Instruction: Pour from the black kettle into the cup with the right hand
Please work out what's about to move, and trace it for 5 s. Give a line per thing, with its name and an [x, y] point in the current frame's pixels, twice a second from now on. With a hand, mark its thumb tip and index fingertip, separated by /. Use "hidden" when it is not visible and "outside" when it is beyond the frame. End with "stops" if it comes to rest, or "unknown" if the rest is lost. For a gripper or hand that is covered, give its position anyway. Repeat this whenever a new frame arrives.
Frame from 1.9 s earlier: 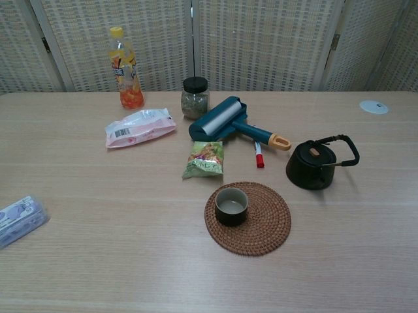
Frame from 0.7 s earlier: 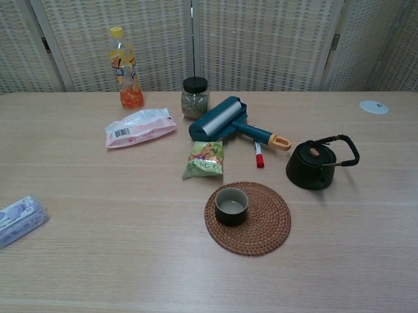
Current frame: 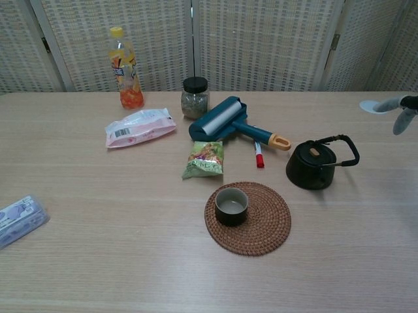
black kettle: [314, 164] [314, 164] [314, 164] [314, 164] [314, 164] [318, 169] [320, 174] [320, 176] [321, 176] [314, 171] [310, 167]
right robot hand: [417, 171]/[374, 109] [400, 181]/[356, 118] [355, 155]/[322, 117] [342, 139]/[314, 113] [344, 146]/[317, 121] [358, 159]/[328, 131] [374, 176]/[335, 131] [382, 192]/[332, 128] [362, 190]/[315, 127] [344, 183]/[300, 122] [343, 179]/[302, 123]

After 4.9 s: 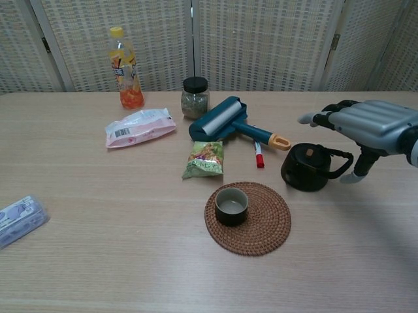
black kettle: [310, 167] [310, 167] [310, 167] [310, 167] [310, 167] [310, 167] [310, 167] [312, 168] [316, 171] [320, 174] [323, 175]
right robot hand: [340, 180]/[298, 121] [357, 177]/[319, 134] [348, 184]/[319, 150] [334, 188]/[319, 161] [318, 186]/[324, 164] [320, 187]/[330, 166] [321, 195]/[333, 173] [325, 204]/[338, 179] [332, 212]/[348, 188] [338, 218]/[357, 195] [345, 213]/[362, 193]

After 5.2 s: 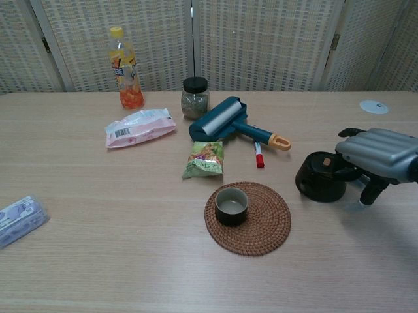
black kettle: [324, 175] [323, 175] [335, 177] [329, 164] [325, 162] [321, 163] [313, 164] [289, 167] [266, 160] [259, 159] [255, 159]
right robot hand: [349, 207]/[363, 189] [323, 195]/[349, 167] [305, 173]/[344, 146] [300, 140]/[340, 132] [303, 130]/[335, 127] [297, 134]/[328, 131] [287, 138]/[317, 134] [259, 148]/[287, 141] [233, 145]/[257, 136] [221, 150]/[245, 140] [217, 155]/[238, 145]

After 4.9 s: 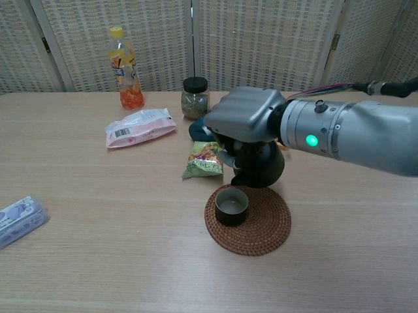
black kettle: [256, 158] [253, 160] [251, 158] [251, 156] [251, 154] [251, 154] [251, 157] [255, 161] [268, 155] [308, 138] [326, 146]
right robot hand: [217, 153]/[239, 143] [214, 160]/[234, 149] [212, 163]/[232, 150] [213, 164]/[231, 150] [214, 163]/[232, 150] [215, 164]/[232, 150] [213, 164]/[232, 152] [215, 159]/[236, 149] [233, 139]/[259, 128] [274, 113]/[304, 104] [306, 137]/[329, 111]

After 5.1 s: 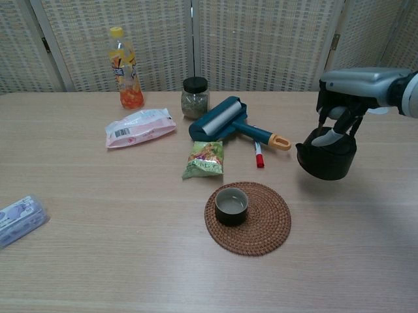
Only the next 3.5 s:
black kettle: [328, 149] [334, 158] [336, 165] [335, 167] [336, 171] stops
right robot hand: [312, 143]/[333, 114] [317, 154]/[337, 125] [320, 163]/[339, 134] [320, 165]/[340, 137] [323, 171]/[339, 143] [325, 171]/[329, 151] [336, 155]/[309, 97] [417, 108]/[384, 50]

